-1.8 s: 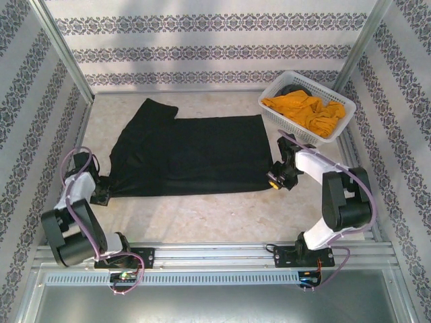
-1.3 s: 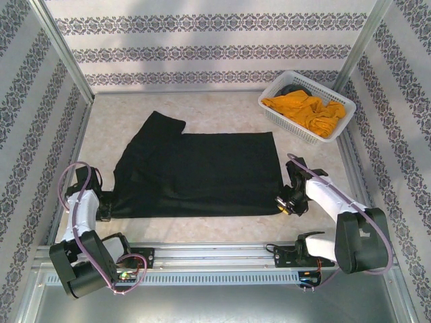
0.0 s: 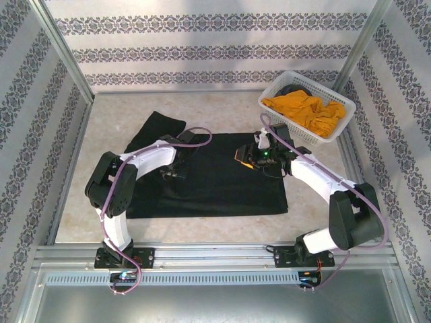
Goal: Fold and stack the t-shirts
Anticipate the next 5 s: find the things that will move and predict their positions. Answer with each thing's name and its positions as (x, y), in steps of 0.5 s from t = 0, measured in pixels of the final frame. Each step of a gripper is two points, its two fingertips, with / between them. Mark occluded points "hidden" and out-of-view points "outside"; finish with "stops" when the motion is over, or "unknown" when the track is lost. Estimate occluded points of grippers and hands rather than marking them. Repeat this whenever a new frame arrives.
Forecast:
robot's left gripper: (168, 173)/(178, 175) (170, 176)/(175, 178) (168, 169)/(168, 169) (171, 169)/(171, 169) (173, 175)/(183, 175) (138, 158)/(146, 155) (139, 166)/(147, 164) (140, 167)/(140, 167) (135, 162)/(135, 162) (152, 150)/(160, 150) (167, 170)/(175, 172)
robot's right gripper: (235, 157)/(242, 161) (234, 156)/(239, 160) (234, 156)/(239, 159) (234, 156)/(238, 159) (236, 160)/(240, 163) (228, 163)/(232, 166) (219, 161)/(224, 164) (219, 161)/(223, 164) (219, 161)/(223, 164) (216, 161)/(221, 163) (228, 160)/(233, 165)

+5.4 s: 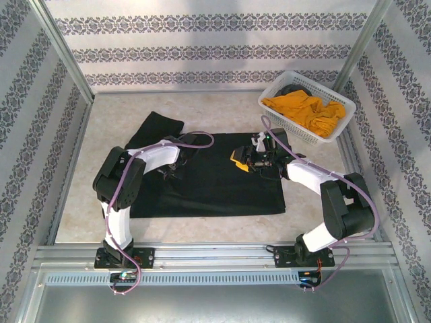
robot's left gripper: (167, 173)/(167, 173) (148, 183)/(149, 183) (152, 179)/(152, 179) (167, 173)/(167, 172) (162, 149)/(169, 137) (144, 160)/(151, 154) (141, 173)/(148, 168) (138, 173)/(145, 168) (136, 172)/(143, 167) (133, 175)/(140, 170) (126, 173)/(135, 167)
robot's right gripper: (231, 158)/(236, 163) (231, 158)/(236, 163) (230, 158)/(234, 164) (230, 160)/(235, 165) (232, 162)/(236, 167) (228, 161)/(233, 166) (204, 165)/(210, 168) (168, 172)/(174, 173) (167, 177)/(172, 178) (168, 175)/(168, 175) (166, 165)/(166, 165)

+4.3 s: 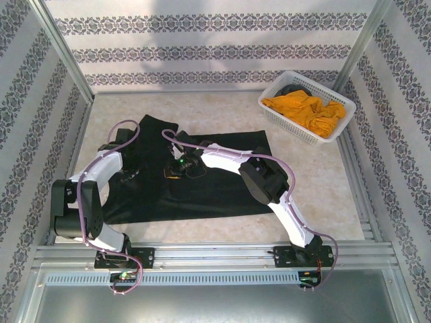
robot's left gripper: (134, 175)/(141, 170) (129, 175)/(136, 169) (129, 167)/(136, 162) (134, 171)/(141, 167) (136, 170)/(141, 168) (134, 166)/(140, 163) (138, 170)/(144, 167) (138, 171)/(142, 169) (138, 170)/(138, 170) (132, 162)/(133, 162) (131, 157)/(132, 157)

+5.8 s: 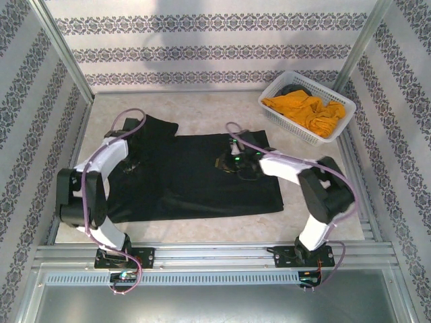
black t-shirt: (189, 174) (189, 174) (178, 177) (176, 180) stops
robot's left gripper: (131, 168)/(137, 165) (140, 189)/(144, 186) (128, 191)/(131, 187) (120, 164)/(126, 158) (128, 129)/(133, 124) (132, 117)/(141, 111) (138, 123)/(143, 121) (137, 126)/(137, 126) (138, 123)/(138, 123) (138, 125)/(138, 125) (130, 130)/(130, 130)
robot's right gripper: (218, 166)/(221, 167) (252, 187)/(255, 189) (239, 196)/(243, 198) (241, 183)/(248, 186) (233, 144)/(239, 148) (236, 142)/(243, 145) (235, 145)/(242, 149) (248, 141)/(254, 145) (254, 142)/(260, 146) (253, 141)/(259, 144) (255, 140)/(255, 141)

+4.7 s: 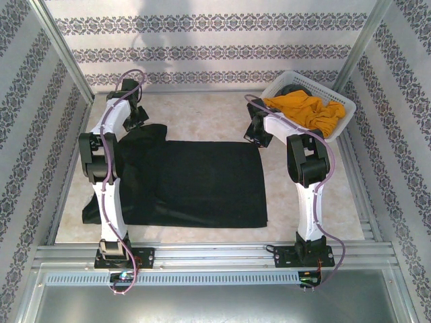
black t-shirt: (176, 180) (177, 182) (177, 190) (176, 196) (176, 198) (176, 199) (176, 199) (177, 194) (181, 172) (183, 166) (183, 166)
robot's left gripper: (137, 126)/(138, 126) (122, 137)/(122, 136) (110, 152)/(111, 152) (101, 186)/(101, 186) (100, 199)/(100, 198) (101, 207)/(103, 203) (107, 188)/(112, 181) (136, 185)/(140, 181) (140, 161)/(145, 156) (150, 153)/(156, 148) (163, 157)/(169, 154)
robot's right gripper: (256, 143)/(256, 143) (253, 137)/(253, 137) (256, 151)/(257, 151) (261, 173)/(261, 173) (261, 177)/(261, 177) (260, 183)/(264, 184) (253, 177)/(254, 178) (247, 177)/(249, 178) (244, 147)/(247, 149) (249, 154)/(252, 156) (252, 160)/(255, 162)

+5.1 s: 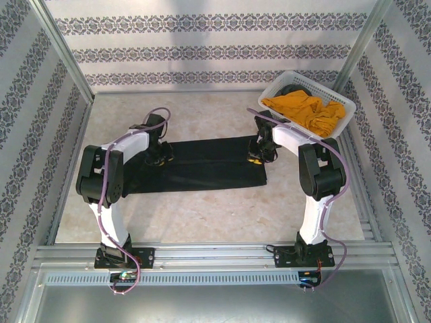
robot's left gripper: (165, 162)/(170, 159) (164, 164)/(171, 160) (140, 169)/(150, 162) (144, 174)/(149, 172) (153, 174)/(153, 174) (165, 183)/(165, 183) (150, 181)/(159, 174) (124, 194)/(131, 185) (136, 209)/(138, 205) (129, 196)/(129, 196) (135, 206)/(136, 206)
robot's right gripper: (252, 160)/(255, 161) (252, 159)/(255, 160) (230, 155)/(234, 157) (224, 151)/(227, 153) stops

